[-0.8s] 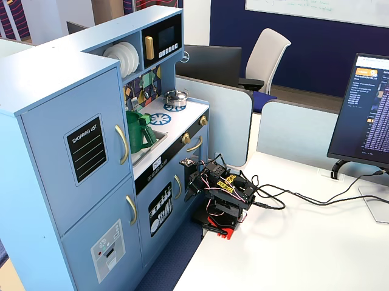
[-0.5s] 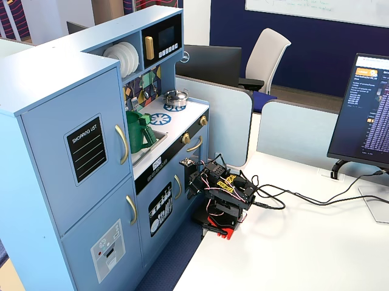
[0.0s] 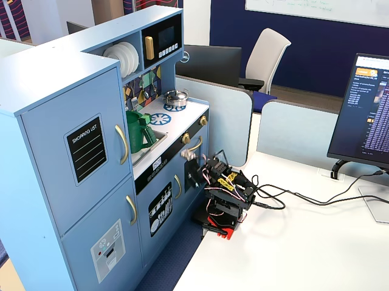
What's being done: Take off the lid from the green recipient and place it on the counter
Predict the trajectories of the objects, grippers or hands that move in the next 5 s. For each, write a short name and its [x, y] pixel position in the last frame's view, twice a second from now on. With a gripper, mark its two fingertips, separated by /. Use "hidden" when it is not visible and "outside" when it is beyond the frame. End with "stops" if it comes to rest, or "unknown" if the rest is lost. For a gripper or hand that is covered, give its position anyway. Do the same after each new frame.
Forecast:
green lid: [133, 118] [133, 118] [133, 118] [133, 118] [135, 116] [139, 111] [142, 106] [156, 103] [171, 107] [166, 114] [163, 119]
robot gripper: [195, 190]/[186, 189] [168, 153]/[174, 143] [148, 131]/[162, 115] [140, 129]/[152, 114] [137, 124]/[149, 111] [143, 117]/[153, 107] [149, 110]/[157, 104] [162, 105]/[169, 103] [175, 108]/[183, 107] [171, 115]/[179, 114] [167, 119]/[177, 117]

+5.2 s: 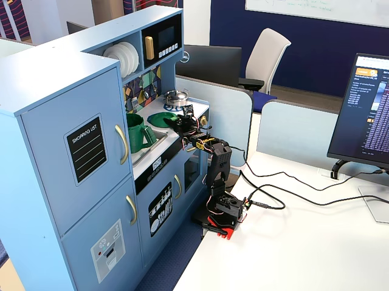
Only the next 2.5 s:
robot gripper: [163, 119]/[177, 117] [163, 122]/[179, 117] [171, 126]/[187, 121] [176, 171]/[186, 175] [180, 189]/[185, 192] [185, 200]/[185, 199]

